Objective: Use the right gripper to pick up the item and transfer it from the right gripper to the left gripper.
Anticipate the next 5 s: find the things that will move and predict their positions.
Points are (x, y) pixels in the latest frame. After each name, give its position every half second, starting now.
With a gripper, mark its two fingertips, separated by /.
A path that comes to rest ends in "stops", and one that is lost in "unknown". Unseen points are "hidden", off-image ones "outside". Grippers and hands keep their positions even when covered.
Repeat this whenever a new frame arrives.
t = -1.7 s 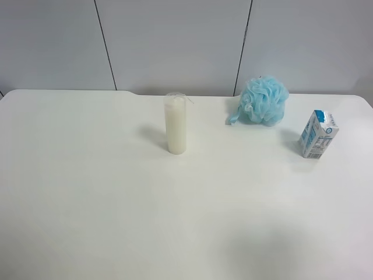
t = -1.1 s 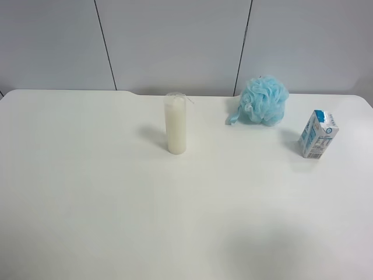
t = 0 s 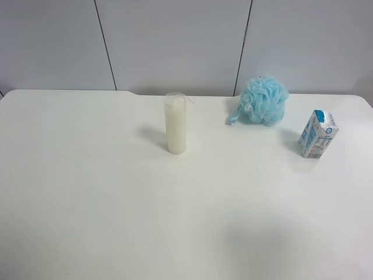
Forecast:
blue and white milk carton: (319, 134) (319, 134) (319, 134) (319, 134) (319, 134) (319, 134) (313, 135) (311, 113) (297, 97) (245, 118) (192, 134)
right gripper: outside outside (314, 99)/(364, 97) (318, 112)/(365, 107) (309, 125)/(352, 120) (295, 132)/(337, 125) (303, 131)/(326, 126) (302, 108)/(324, 104) (288, 90)/(310, 86) (236, 114)/(255, 106) (185, 136)/(200, 123)

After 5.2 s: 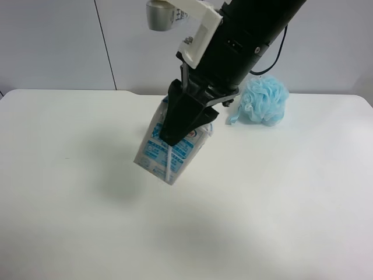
blue and white milk carton: (174, 139) (149, 135) (152, 142) (143, 145) (138, 145) (130, 141) (125, 138) (119, 138) (114, 138) (114, 134) (114, 133)
left gripper: outside outside (27, 264)/(17, 197) (72, 222)/(68, 163) (105, 201)/(96, 155) (119, 188)/(105, 145) (119, 180)/(105, 145) (116, 178)/(105, 150) (113, 176)/(104, 154) (115, 173)/(106, 153) (115, 172)/(106, 152)
right gripper: (167, 142)/(182, 127) (147, 141)/(162, 124) (150, 149)/(165, 131) (142, 152)/(156, 133) (137, 152)/(151, 132) (127, 148)/(142, 129) (119, 143)/(137, 123) (106, 136)/(134, 112) (92, 129)/(131, 101) (93, 144)/(143, 107) (187, 116)/(205, 58)

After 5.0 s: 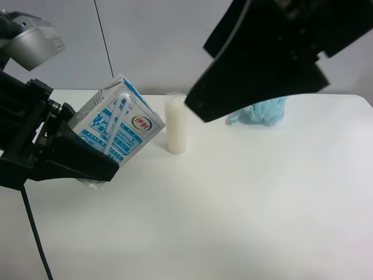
blue and white milk carton: (114, 132) (112, 136) (111, 138) (111, 138) (111, 138) (111, 138) (104, 109) (77, 93) (68, 110) (74, 123) (83, 135)
left gripper: (115, 172)/(106, 152) (112, 176)/(104, 156) (111, 179)/(102, 158) (111, 179)/(102, 158) (111, 179)/(102, 158) (111, 179)/(102, 158) (113, 142)/(97, 128) (87, 120)/(67, 113) (78, 130)/(58, 125) (84, 140)/(64, 136) (92, 146)/(67, 142)
right gripper: (196, 113)/(210, 53) (288, 205)/(304, 134) (344, 261)/(360, 183) outside outside outside outside outside outside outside outside

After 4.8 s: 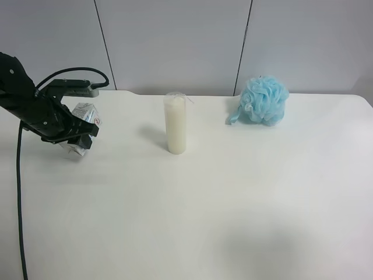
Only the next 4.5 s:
blue and white milk carton: (80, 130) (89, 146) stops
left gripper: (89, 146)/(70, 142) (100, 145)/(62, 142) (92, 134)/(50, 131) (59, 123)/(23, 116) (26, 117)/(0, 106) outside outside outside outside outside

